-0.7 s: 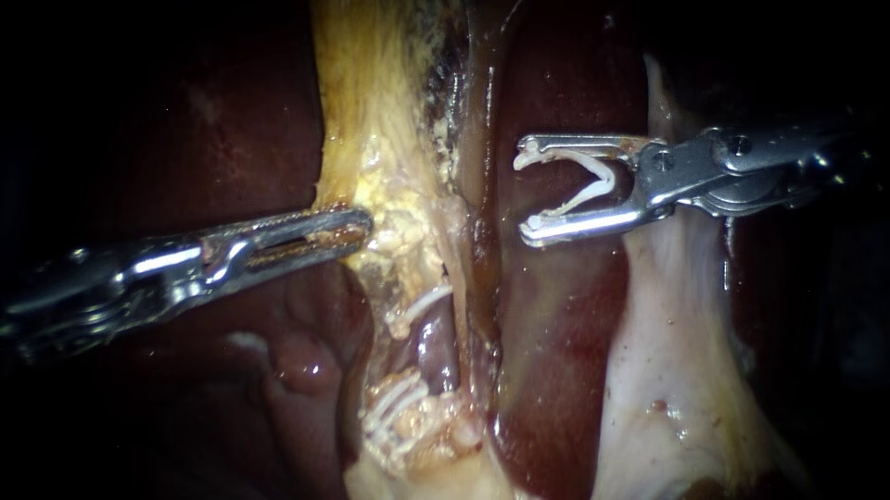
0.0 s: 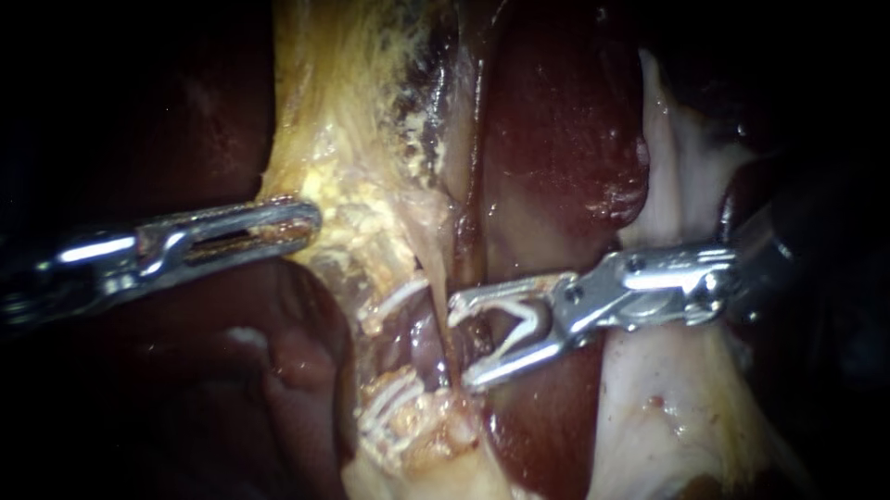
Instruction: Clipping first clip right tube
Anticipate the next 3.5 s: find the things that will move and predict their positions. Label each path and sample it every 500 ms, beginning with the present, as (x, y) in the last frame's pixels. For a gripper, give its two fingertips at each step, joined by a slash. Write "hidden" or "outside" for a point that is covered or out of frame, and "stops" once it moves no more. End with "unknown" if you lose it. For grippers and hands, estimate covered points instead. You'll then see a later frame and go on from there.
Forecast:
white surgical clip: (499, 335) (484, 344) (469, 354) (456, 369) (444, 394) (432, 418) stops
left gripper: (318, 211)/(316, 225) (309, 212)/(307, 227) (300, 213)/(297, 229) stops
right gripper: (452, 301)/(467, 381) (440, 315)/(455, 389) (427, 329)/(443, 398) (415, 350)/(431, 413) (401, 380)/(421, 439) (388, 410)/(412, 465) (398, 406)/(422, 461) (395, 420)/(407, 446)

